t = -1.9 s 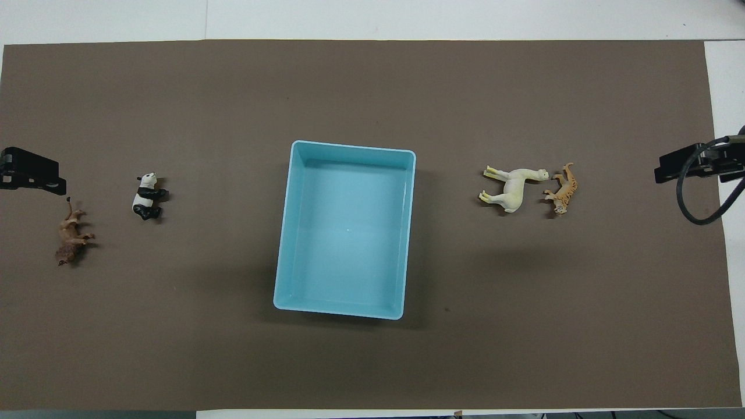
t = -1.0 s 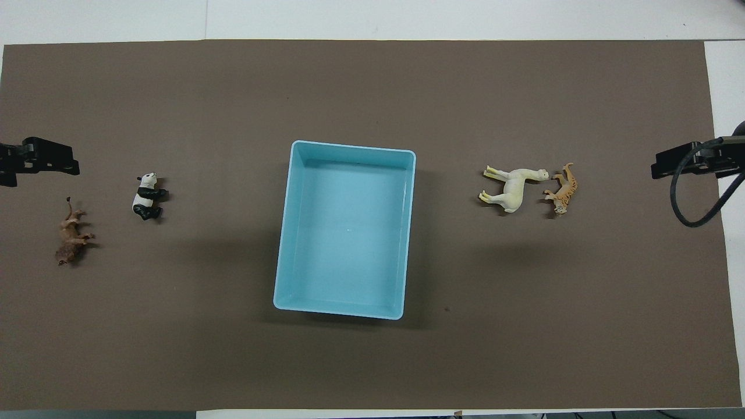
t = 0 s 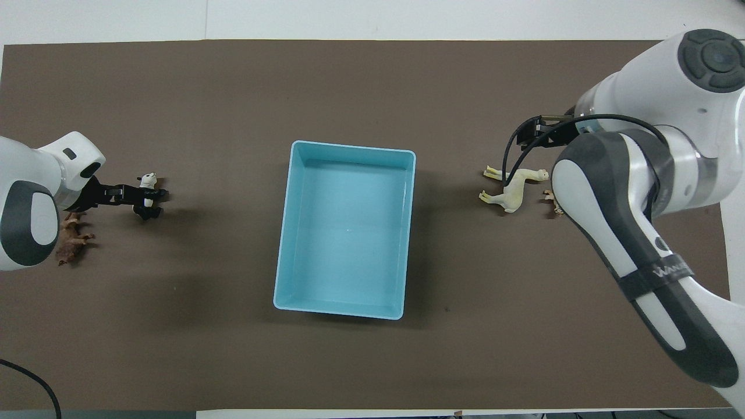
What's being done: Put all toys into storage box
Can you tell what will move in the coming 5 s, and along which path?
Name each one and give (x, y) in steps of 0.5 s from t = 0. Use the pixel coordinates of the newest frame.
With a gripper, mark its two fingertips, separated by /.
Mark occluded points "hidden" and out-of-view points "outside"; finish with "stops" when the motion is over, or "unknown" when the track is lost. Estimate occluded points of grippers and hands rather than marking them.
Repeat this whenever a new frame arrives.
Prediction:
black and white toy panda: (147, 197) (147, 197) (147, 197) (147, 189) (214, 195) (289, 204) (337, 235) (354, 267) (357, 276) stops
cream toy llama: (512, 189) (512, 189) (512, 189) (512, 189) (512, 188) (511, 188) (511, 187) (510, 179) (456, 170) (382, 194) (357, 205)
robot's left gripper: (139, 199)/(96, 200) (152, 199)/(111, 200) (163, 203)/(125, 203) (163, 200)/(141, 201) (195, 180)/(170, 188) (320, 203)/(296, 216) (343, 207)/(299, 231) (219, 184)/(171, 207) (87, 193)/(36, 198) (80, 210)/(33, 210) (68, 221)/(22, 223)
robot's right gripper: (574, 148)/(527, 145) (537, 158)/(494, 151) (536, 168)/(494, 159) (536, 182)/(495, 171) (535, 190)/(494, 178) (534, 195)/(495, 183) (526, 194)/(503, 187) (522, 188)/(505, 183) (489, 163)/(470, 154) (388, 203)/(369, 191) (385, 210)/(349, 189)

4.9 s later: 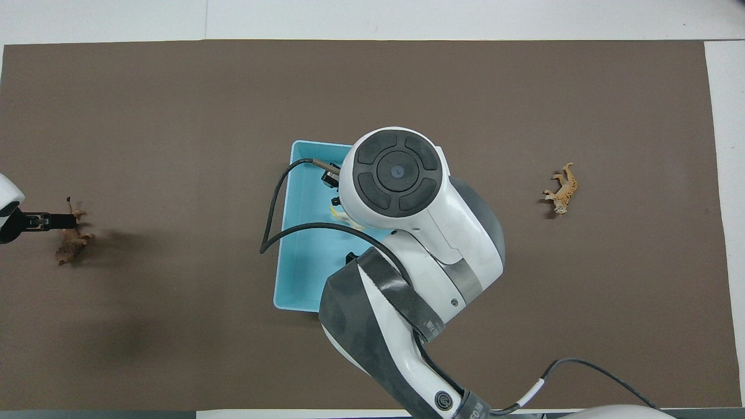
cream toy llama: (359, 205) (341, 208) stops
brown toy lion: (72, 236) (72, 235) (71, 235) (95, 230) (250, 197) (303, 201) (306, 199) (309, 196) stops
orange toy tiger: (562, 191) (562, 191) (562, 191) (562, 191) (562, 191) (562, 191) (563, 192) (564, 193) (546, 191) (481, 185) (406, 187)
robot's left gripper: (68, 219)/(22, 221) (81, 233)/(38, 238) (86, 234)/(56, 240) (104, 196)/(77, 208) (269, 174)/(245, 194) (333, 182)/(310, 203) (330, 179)/(295, 211) (149, 201)/(93, 227) (67, 227)/(1, 233) (72, 201)/(8, 206) (75, 214)/(11, 219)
robot's right gripper: (385, 209)/(352, 190) (429, 189)/(382, 169) (561, 142)/(515, 131) (597, 176)/(555, 158) (606, 193)/(568, 171) (595, 197)/(559, 175) (589, 206)/(554, 184) (583, 201)/(555, 183) (572, 195)/(561, 189) (554, 172)/(541, 164) (386, 205)/(373, 195)

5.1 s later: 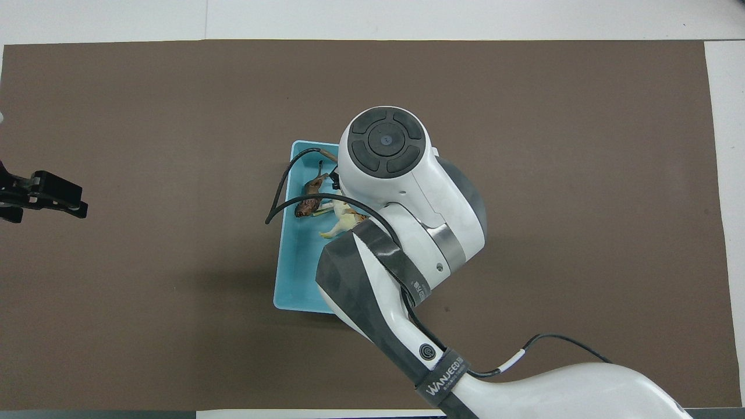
orange toy tiger: (362, 207) hidden (383, 206) stops
robot's left gripper: (81, 211)/(19, 216) (91, 198)/(30, 198) (99, 186)/(37, 185) stops
robot's right gripper: (377, 209)/(362, 199) (396, 209)/(354, 181) (546, 132)/(493, 116) (728, 124)/(664, 111) outside/(690, 138) (732, 181)/(670, 172) outside/(691, 164) outside/(684, 163) outside/(697, 159) outside/(695, 161) outside/(692, 163)

